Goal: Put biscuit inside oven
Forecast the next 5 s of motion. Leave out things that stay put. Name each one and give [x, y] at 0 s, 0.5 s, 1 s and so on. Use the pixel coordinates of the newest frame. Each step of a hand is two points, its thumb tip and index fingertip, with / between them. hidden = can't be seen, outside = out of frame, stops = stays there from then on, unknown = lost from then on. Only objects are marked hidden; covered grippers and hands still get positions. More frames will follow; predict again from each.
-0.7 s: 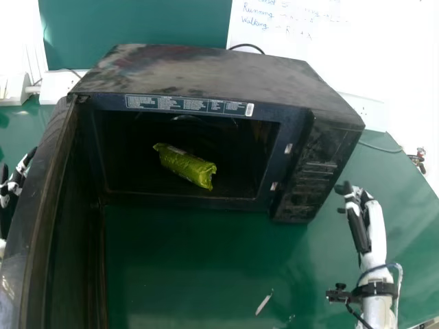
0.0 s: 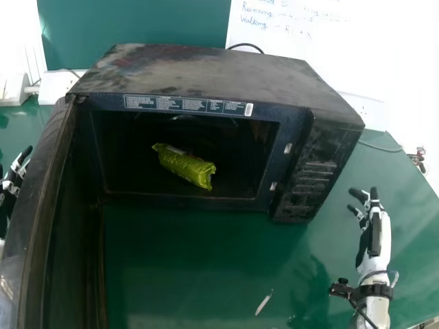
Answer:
black microwave door: [56, 232] [56, 232] [58, 232] [62, 232] [68, 233] [103, 234] [150, 229] [176, 219] [180, 217] [180, 217] [188, 207]
left robot hand: [1, 166]/[32, 147] [2, 198]/[27, 150] [10, 241]/[24, 161] [29, 267]/[36, 179] [45, 280]/[52, 190] [68, 288]/[72, 196] [89, 292]/[86, 190] [98, 291]/[96, 190] [112, 292]/[114, 200] [130, 295]/[136, 212] [152, 287]/[151, 207]
right robot hand: [376, 213]/[374, 187] [379, 217]/[378, 193] [382, 219]/[380, 197] stops

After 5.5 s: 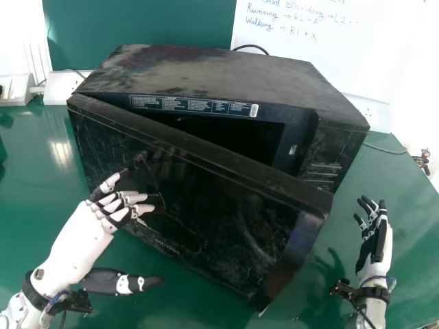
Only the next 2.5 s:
black microwave door: [193, 197] [193, 184] [193, 172] [192, 164] [193, 161] [194, 160]
left robot hand: [165, 280]/[163, 202] [163, 272]/[161, 197] [161, 263]/[159, 192] [158, 257]/[157, 188] [158, 254]/[158, 185] [160, 251]/[158, 183]

